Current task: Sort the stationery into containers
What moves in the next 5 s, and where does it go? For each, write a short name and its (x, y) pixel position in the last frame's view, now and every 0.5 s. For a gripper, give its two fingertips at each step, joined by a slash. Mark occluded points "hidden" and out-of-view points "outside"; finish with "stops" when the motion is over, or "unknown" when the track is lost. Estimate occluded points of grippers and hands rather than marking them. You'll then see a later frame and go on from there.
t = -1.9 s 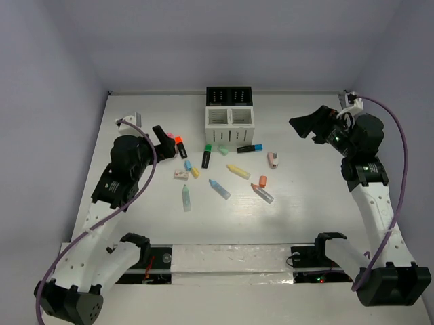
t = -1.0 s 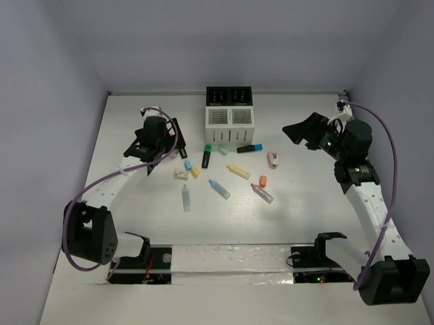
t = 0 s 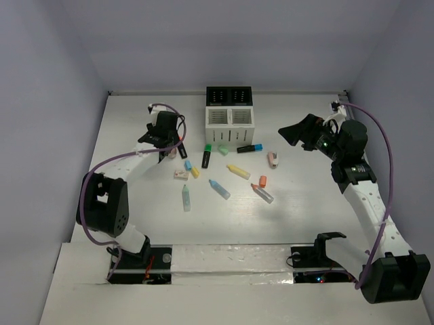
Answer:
pink-capped tube: (172, 146) hidden hidden (239, 83) (241, 90) (241, 95) stops
pink mini stapler: (273, 160) (273, 160) (273, 160) (273, 160) (273, 160) (273, 160) (273, 160) (273, 160) (273, 160) (272, 157) (259, 127)
robot's left gripper: (162, 140)/(171, 138) (171, 94)/(181, 92) (209, 67)/(219, 66) (229, 71)/(238, 71) (234, 83)/(243, 83) (233, 87)/(245, 87) (231, 72)/(255, 73) (185, 105)/(211, 104) (167, 171)/(189, 165) (166, 174)/(188, 168) (151, 150)/(177, 147)
robot's right gripper: (279, 130)/(293, 132) (279, 130)/(293, 132) (278, 132)/(293, 135) (277, 132)/(291, 135) (276, 132)/(290, 135) (275, 132)/(289, 135) (276, 132)/(292, 136) (271, 149)/(286, 153) (267, 160)/(283, 163) (271, 160)/(278, 161) (258, 126)/(265, 126)

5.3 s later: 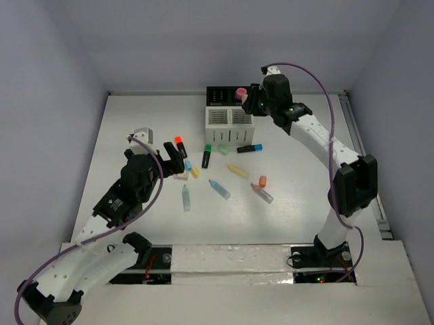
pink mini stapler: (245, 102) (243, 117) (242, 121) (242, 123) (242, 123) (242, 123) (242, 123) (242, 123) (242, 123) (242, 123) hidden
robot's left gripper: (156, 156)/(181, 153) (164, 173)/(186, 166) (167, 183)/(185, 174) (169, 181)/(183, 173) (172, 176)/(188, 168) (172, 178)/(189, 174) (173, 174)/(189, 171) (176, 175)/(186, 173) (180, 156)/(191, 154) (223, 115)/(234, 114) (241, 110)/(251, 110)
robot's right gripper: (244, 105)/(251, 106) (236, 112)/(247, 112) (239, 113)/(255, 113) (250, 134)/(265, 133) (250, 137)/(265, 136) (250, 137)/(264, 136) (251, 138)/(266, 136) (252, 138)/(268, 136) (255, 140)/(271, 139) (263, 153)/(279, 153) (264, 156)/(280, 156)

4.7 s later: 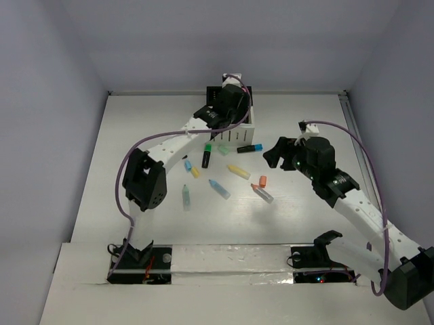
robot's left gripper: (234, 114)/(245, 114) (241, 114)/(251, 114) (231, 109)/(251, 111) (159, 130)/(174, 123) (170, 143)/(183, 137) (172, 142)/(184, 138) (175, 144)/(183, 142) (174, 140)/(179, 139) (178, 100)/(184, 98) (202, 95)/(207, 94) (208, 92)/(213, 92)
robot's right gripper: (264, 153)/(280, 153) (265, 155)/(282, 156) (265, 157)/(282, 157) (264, 159)/(280, 159) (263, 160)/(279, 160) (262, 161)/(278, 160) stops

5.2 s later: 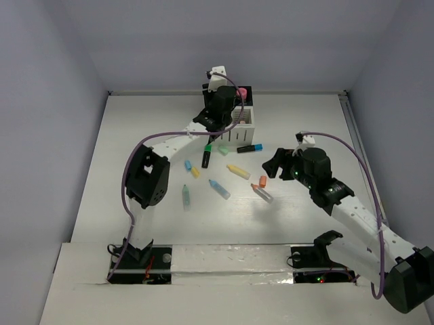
robot's left gripper: (209, 94)/(215, 93) (211, 98)/(216, 97) (209, 101)/(222, 99) (203, 106)/(217, 104) (202, 163)/(211, 163) (204, 155)/(214, 155) (202, 152)/(211, 153) (203, 152)/(208, 152) (203, 141)/(209, 141) (219, 103)/(225, 103) (217, 98)/(222, 98)

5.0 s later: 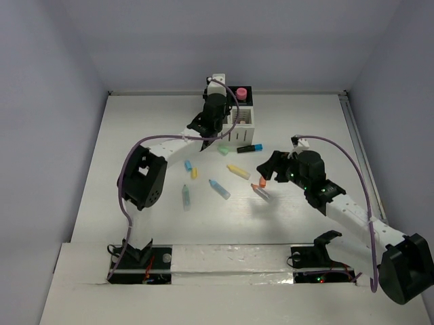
black highlighter with blue cap: (250, 148) (250, 148) (250, 148) (250, 148) (250, 148) (250, 148) (250, 149) (256, 153) (263, 154) stops
robot's left gripper: (217, 98)/(222, 98) (215, 96)/(220, 96) (214, 100)/(221, 99) (207, 97)/(223, 95) (201, 116)/(220, 113) (193, 134)/(213, 134) (203, 145)/(220, 147) (203, 145)/(221, 148) (203, 145)/(221, 148) (200, 144)/(220, 147) (163, 96)/(188, 98)
robot's right gripper: (256, 167)/(270, 167) (256, 167)/(270, 167) (256, 168)/(271, 168) (257, 166)/(272, 167) (257, 154)/(268, 157) (254, 148)/(267, 155) (254, 143)/(264, 149) (263, 145)/(267, 147) (267, 145)/(283, 149) (265, 152)/(278, 157) (262, 151)/(273, 154)

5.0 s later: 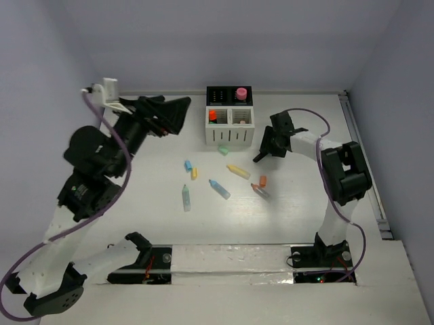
black highlighter with blue cap: (263, 154) (265, 154) (263, 151) (270, 131) (248, 117) (228, 111) (220, 107) hidden hidden hidden hidden
robot's left gripper: (163, 96)/(188, 98) (140, 76)/(162, 79) (147, 80)/(170, 82) (150, 81)/(173, 83) (151, 111)/(175, 108) (163, 149)/(187, 144) (173, 172)/(195, 166) (175, 185)/(193, 179) (172, 194)/(188, 187) (163, 179)/(182, 169) (150, 168)/(171, 158)
robot's right gripper: (262, 151)/(273, 154) (264, 150)/(269, 152) (262, 145)/(267, 147) (272, 124)/(276, 126) (251, 110)/(255, 111) (223, 103)/(228, 103) (218, 101)/(222, 100) (212, 102)/(225, 99) (219, 102)/(226, 100) (198, 158)/(209, 152) (195, 167)/(206, 160)

